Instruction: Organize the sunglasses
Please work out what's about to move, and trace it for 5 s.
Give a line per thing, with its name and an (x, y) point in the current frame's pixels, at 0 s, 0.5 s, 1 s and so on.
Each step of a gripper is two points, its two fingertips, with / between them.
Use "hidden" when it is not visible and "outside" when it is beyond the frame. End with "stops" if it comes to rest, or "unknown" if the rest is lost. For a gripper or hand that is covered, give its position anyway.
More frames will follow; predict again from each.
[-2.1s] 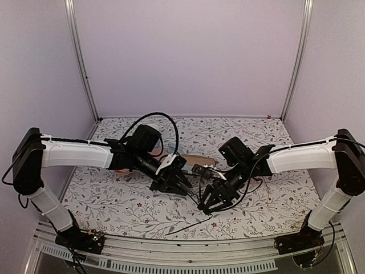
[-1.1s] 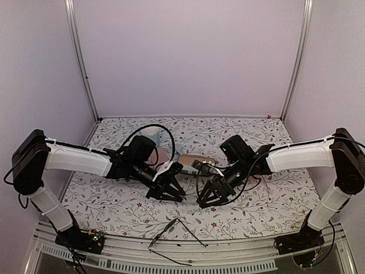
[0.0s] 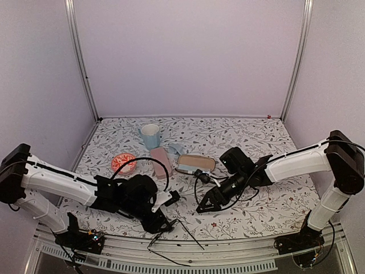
dark aviator sunglasses: (170, 237) (170, 237) (165, 233) (171, 225) (177, 218) (179, 216) (181, 216) (182, 217) stops
robot's left gripper: (166, 221)/(171, 230) (166, 230)/(169, 235) (168, 230)/(169, 233) (174, 218)/(175, 219) (181, 214)/(181, 215) (185, 214)/(186, 215) (186, 215)/(187, 216) (187, 216)/(187, 217) stops
robot's right gripper: (197, 211)/(203, 207) (198, 212)/(204, 208) (198, 212)/(203, 208) (199, 213)/(202, 208) (198, 212)/(199, 207) (193, 214)/(194, 209) (191, 212)/(192, 209) (191, 212)/(192, 209) (193, 214)/(193, 211) (193, 213)/(193, 211) (196, 214)/(196, 212)

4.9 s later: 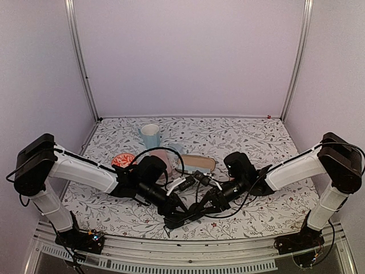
dark aviator sunglasses: (184, 217) (185, 218) (186, 220) (189, 221) (191, 213) (192, 209) (191, 209) (191, 209) (190, 211) (188, 213) (189, 214)
robot's left gripper: (189, 214)/(190, 216) (188, 211)/(190, 216) (186, 210)/(190, 217) (183, 207)/(187, 215) (173, 201)/(177, 211) (166, 208)/(171, 218) (172, 206)/(177, 216) (174, 207)/(179, 217) (179, 207)/(181, 218) (190, 212)/(189, 220) (189, 217)/(188, 223)
robot's right gripper: (196, 214)/(196, 212) (198, 215)/(198, 213) (199, 215)/(198, 213) (200, 214)/(200, 213) (203, 206)/(203, 206) (202, 202)/(203, 201) (202, 202)/(203, 202) (202, 201)/(202, 201) (200, 205)/(200, 204) stops

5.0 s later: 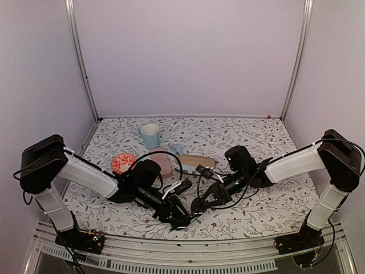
dark aviator sunglasses: (189, 214) (189, 219) (190, 234) (192, 239) (192, 240) (192, 240) (192, 239) (193, 237) (193, 236) (193, 226) (191, 218)
robot's left gripper: (189, 218)/(188, 223) (189, 219)/(188, 222) (186, 222)/(185, 226) (186, 219)/(186, 225) (194, 221)/(195, 228) (191, 230)/(191, 234) (192, 232)/(192, 234) (191, 235)/(191, 236) (193, 232)/(193, 232) (193, 219)/(193, 219) (191, 207)/(191, 207)
robot's right gripper: (199, 206)/(199, 205) (199, 207)/(199, 205) (199, 204)/(199, 202) (201, 199)/(202, 198) (205, 203)/(207, 202) (208, 206)/(210, 205) (211, 206)/(213, 205) (212, 205)/(214, 203) (212, 205)/(214, 203) (212, 204)/(215, 203) (211, 199)/(215, 198)

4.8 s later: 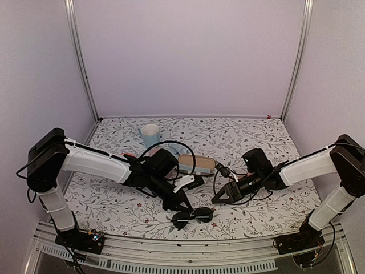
dark aviator sunglasses: (192, 217) (190, 218) (189, 219) (189, 217) (188, 218) (189, 219) (189, 219) (191, 208) (194, 191) (197, 166) (197, 162)
robot's left gripper: (192, 211)/(192, 211) (190, 208)/(190, 208) (189, 212)/(189, 212) (188, 211)/(188, 211) (188, 212)/(188, 212) (188, 212)/(188, 212) (188, 209)/(188, 214) (182, 200)/(184, 207) (162, 164)/(167, 171) (164, 161)/(172, 167) (165, 162)/(172, 168)
robot's right gripper: (213, 201)/(216, 200) (209, 201)/(213, 200) (205, 204)/(208, 204) (200, 212)/(202, 212) (196, 214)/(198, 214) (196, 216)/(198, 215) (196, 216)/(197, 216) (197, 212)/(198, 211) (203, 190)/(203, 190) (206, 161)/(207, 162) (204, 162)/(205, 163)

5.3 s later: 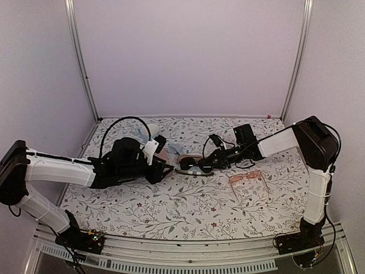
dark aviator sunglasses: (196, 164) (197, 169) (198, 175) stops
open glasses case with tan lining: (196, 165) (195, 167) (195, 169) (196, 170) (196, 170) (196, 172) stops
robot's left gripper: (165, 162)/(173, 168) (168, 166)/(175, 171) (170, 164)/(178, 168) (182, 156)/(189, 161) (192, 157)/(197, 161) (196, 159)/(199, 163) stops
robot's right gripper: (203, 164)/(205, 165) (203, 168)/(205, 170) (205, 174)/(206, 175) (205, 176)/(207, 177) (205, 176)/(207, 177) (205, 174)/(206, 176) (205, 174)/(207, 176) (203, 171)/(205, 173) (204, 175)/(206, 176) (204, 173)/(205, 175) (204, 171)/(205, 173)

